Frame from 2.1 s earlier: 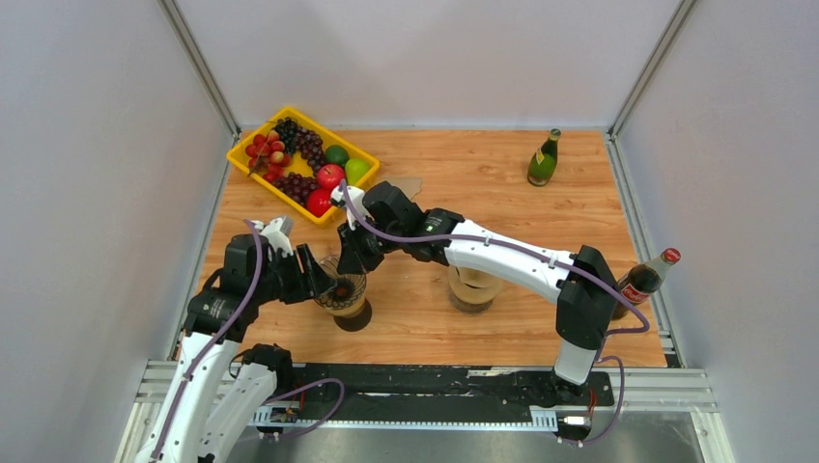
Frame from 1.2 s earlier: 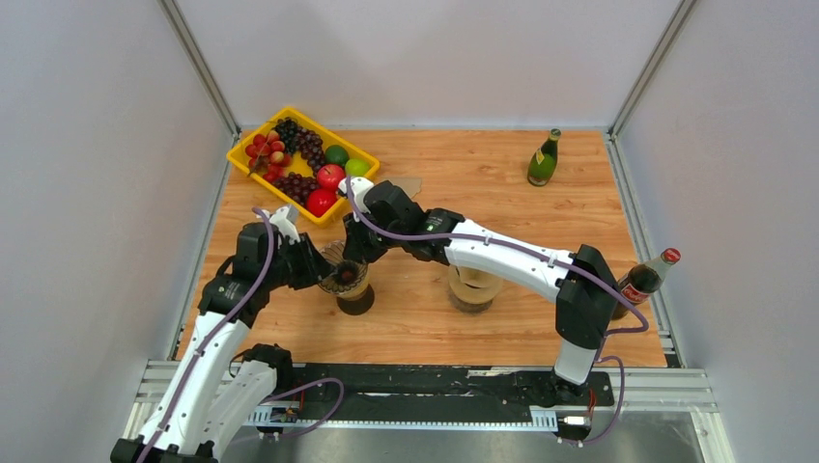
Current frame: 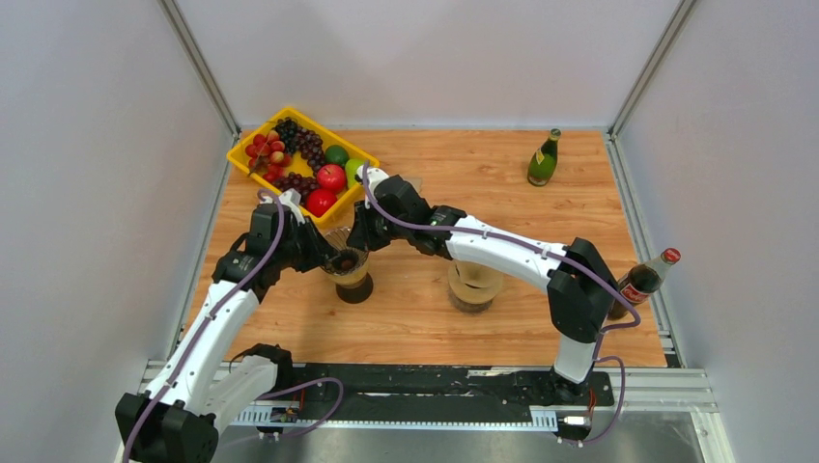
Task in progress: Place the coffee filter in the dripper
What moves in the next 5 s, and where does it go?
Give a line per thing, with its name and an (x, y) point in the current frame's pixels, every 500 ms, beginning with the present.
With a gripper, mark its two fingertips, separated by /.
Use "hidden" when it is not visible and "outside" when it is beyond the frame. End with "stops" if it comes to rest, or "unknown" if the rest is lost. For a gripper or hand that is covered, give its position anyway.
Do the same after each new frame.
brown paper coffee filter: (399, 192) (399, 192) (399, 192) (399, 192) (399, 192) (399, 192) (399, 192) (400, 192) (403, 195) (411, 201) (417, 213)
robot's left gripper: (332, 256)/(336, 254) (326, 255)/(336, 249) (315, 258)/(336, 247) (304, 222)/(335, 209) (278, 215)/(311, 196) (258, 241)/(289, 216) (255, 237)/(285, 212) (255, 237)/(285, 212) (272, 226)/(304, 206) (332, 172)/(361, 173) (388, 196)/(402, 205)
robot's right gripper: (353, 242)/(355, 241) (353, 242)/(357, 240) (354, 238)/(368, 229) (352, 222)/(381, 199) (406, 151)/(441, 144) (399, 179)/(429, 170) (398, 187)/(423, 177) (401, 186)/(406, 183) (411, 177)/(411, 177) (421, 188)/(422, 188) (419, 198)/(420, 197)

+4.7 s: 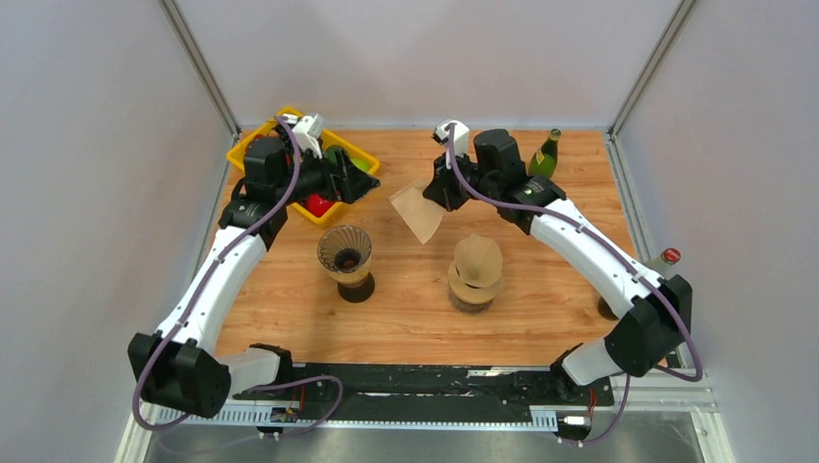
brown paper coffee filter: (417, 210) (416, 216) (413, 208) (410, 202) stops
robot's left gripper: (354, 175)/(378, 181) (399, 201)/(407, 207) (407, 203)/(407, 203) (398, 200)/(398, 200) stops
robot's right gripper: (424, 193)/(424, 193) (419, 198)/(419, 198) (413, 198)/(438, 179) (447, 202)/(483, 192) (434, 207)/(466, 194) (437, 203)/(471, 192) (431, 208)/(462, 196) (429, 208)/(460, 196) (435, 201)/(469, 192) (429, 205)/(461, 195) (424, 211)/(453, 199)

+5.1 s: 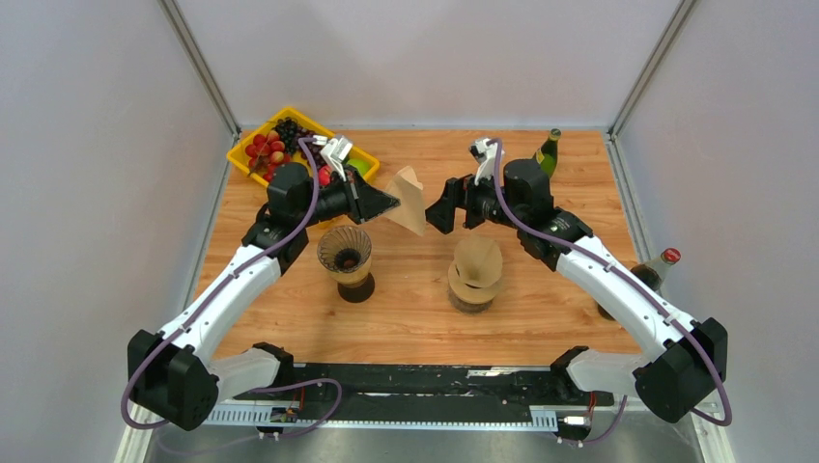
brown paper coffee filter: (404, 201) (408, 200) (408, 200) (409, 200) (412, 204) (414, 208) (417, 212) (417, 210) (415, 207) (428, 194) (430, 190)
robot's left gripper: (399, 200)/(399, 200) (399, 201)/(399, 201) (399, 201)/(399, 201) (399, 201)/(399, 201) (405, 205)/(405, 205) (409, 209)/(409, 209) (411, 210)/(411, 210) (410, 208)/(410, 208) (407, 205)/(408, 205) (366, 192)/(392, 196) (391, 193)/(421, 203)
robot's right gripper: (423, 214)/(451, 201) (437, 196)/(472, 190) (433, 203)/(466, 196) (427, 209)/(458, 201) (421, 212)/(448, 201) (415, 219)/(434, 200) (414, 209)/(428, 195) (417, 214)/(422, 210) (420, 211)/(420, 211) (431, 198)/(432, 198) (431, 192)/(432, 192)

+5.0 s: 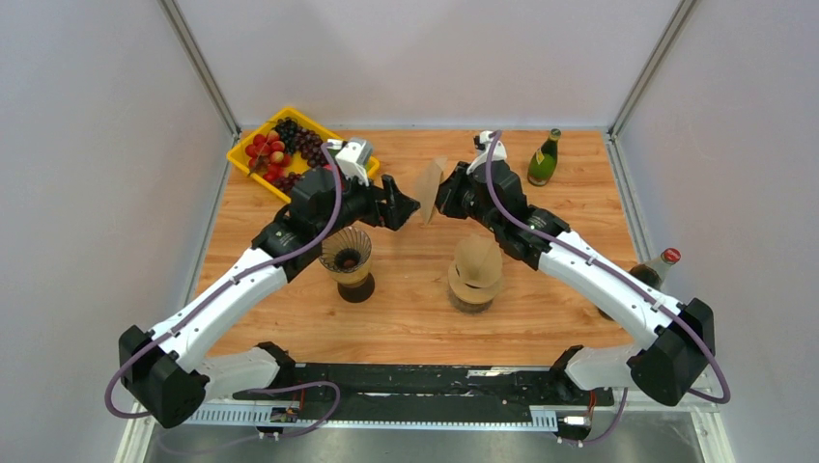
brown paper coffee filter: (430, 189) (430, 187) (432, 189) (426, 191) (422, 191) (424, 190) (418, 196) (415, 201) (421, 192) (417, 188) (392, 197)
robot's left gripper: (389, 193)/(419, 203) (404, 192)/(438, 205) (389, 187)/(427, 197) (389, 179)/(425, 187) (409, 186)/(420, 189) (407, 191)/(408, 192) (395, 192)/(395, 192) (393, 196)/(393, 196) (396, 193)/(396, 193) (403, 190)/(403, 190) (387, 187)/(387, 187)
robot's right gripper: (431, 192)/(431, 192) (432, 189)/(432, 189) (432, 192)/(432, 192) (423, 197)/(424, 197) (423, 198)/(423, 198) (437, 187)/(438, 187) (435, 186)/(436, 186) (435, 193)/(436, 193) (416, 192)/(436, 193) (441, 187)/(480, 191) (492, 178)/(528, 192)

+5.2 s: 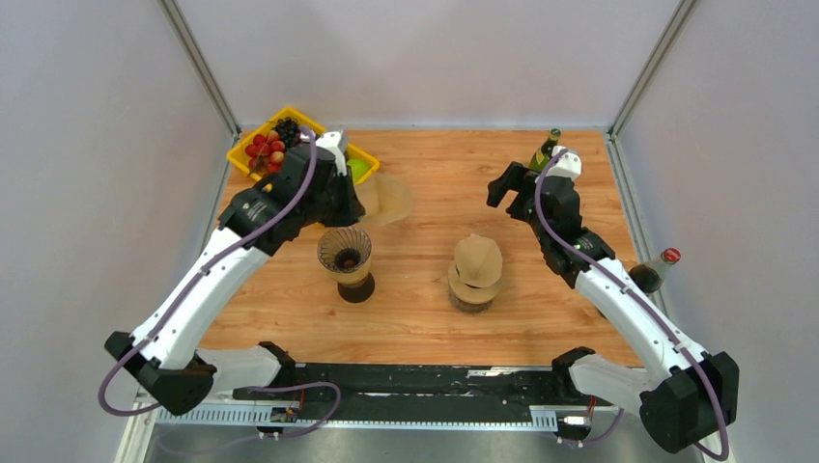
brown paper coffee filter: (383, 201) (352, 244) (352, 244) (347, 244) stops
robot's left gripper: (363, 210)/(363, 210) (331, 254)/(331, 254) (333, 261)/(338, 260) (313, 252)/(337, 250) (328, 231)/(336, 231) (345, 249)/(348, 249) (348, 259)/(351, 259) stops

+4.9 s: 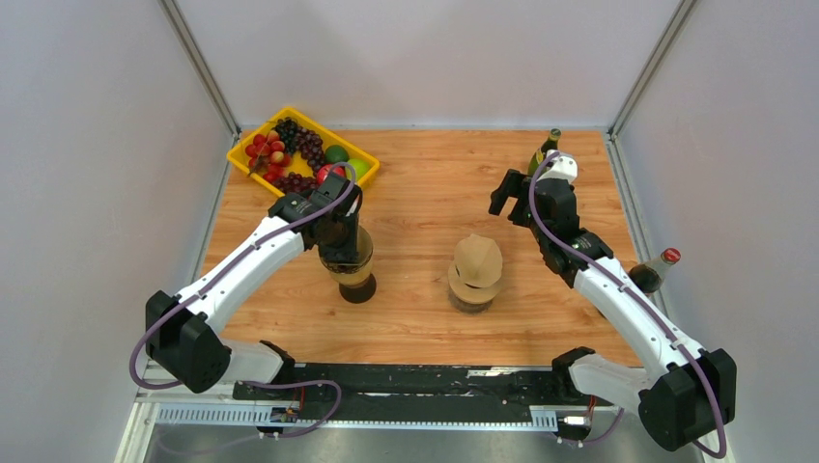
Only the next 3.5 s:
robot's left gripper: (349, 261)/(356, 261) (350, 261)/(356, 261) (350, 255)/(356, 255) (348, 252)/(356, 251) (320, 219)/(346, 218) (304, 217)/(344, 214) (260, 224)/(299, 206) (234, 226)/(264, 199)
robot's right gripper: (494, 194)/(531, 203) (494, 194)/(531, 203) (494, 194)/(531, 203) (494, 194)/(531, 203) (495, 194)/(532, 203) (496, 194)/(533, 203) (499, 192)/(537, 202) (509, 190)/(548, 201)

